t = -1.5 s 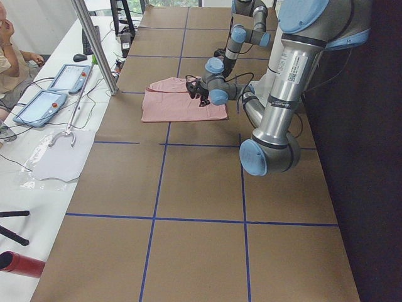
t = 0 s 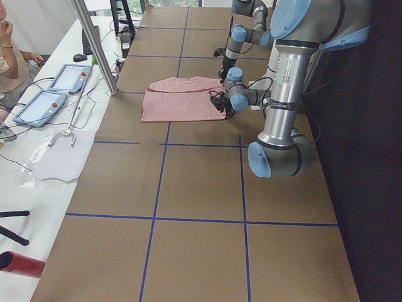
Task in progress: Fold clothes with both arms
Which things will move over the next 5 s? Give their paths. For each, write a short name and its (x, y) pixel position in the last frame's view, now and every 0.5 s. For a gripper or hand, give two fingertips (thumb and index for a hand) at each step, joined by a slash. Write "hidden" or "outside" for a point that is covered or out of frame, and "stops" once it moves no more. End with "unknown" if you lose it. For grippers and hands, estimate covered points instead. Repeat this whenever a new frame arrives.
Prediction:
hand on the left: (3, 25)/(5, 21) (11, 29)/(14, 26) (20, 33)/(23, 30) (27, 36)/(31, 35) (29, 38)/(32, 37) (30, 39)/(34, 40) (26, 37)/(30, 37) (16, 29)/(19, 28) (6, 23)/(9, 19) stops
robot's left gripper: (226, 118)/(222, 112) (227, 119)/(223, 114) (226, 116)/(226, 116) (229, 107)/(229, 106) (223, 93)/(223, 93) (199, 94)/(199, 94) (175, 106)/(175, 105) (167, 107)/(167, 107) (161, 106)/(161, 106) (154, 109)/(154, 108) (141, 117)/(140, 108)
robot's right gripper: (221, 84)/(221, 84) (221, 84)/(221, 84) (221, 83)/(221, 83) (226, 77)/(227, 77) (219, 64)/(219, 64) (193, 66)/(193, 66) (175, 74)/(176, 74) (171, 77)/(171, 77) (167, 75)/(168, 74) (164, 76)/(165, 76) (147, 69)/(155, 66)

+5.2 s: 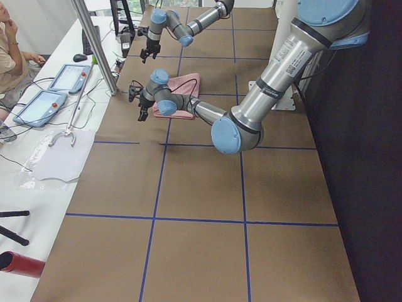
robot's left gripper: (139, 121)/(140, 108) (121, 147)/(130, 133) (99, 177)/(115, 160) (139, 204)/(149, 183) (164, 217)/(173, 196) (175, 206)/(181, 184) (180, 209)/(186, 187) stops
robot's right gripper: (144, 63)/(154, 59) (153, 38)/(158, 33) (168, 9)/(169, 4) (186, 4)/outside (188, 5)/(188, 1) (189, 6)/(190, 1) stops

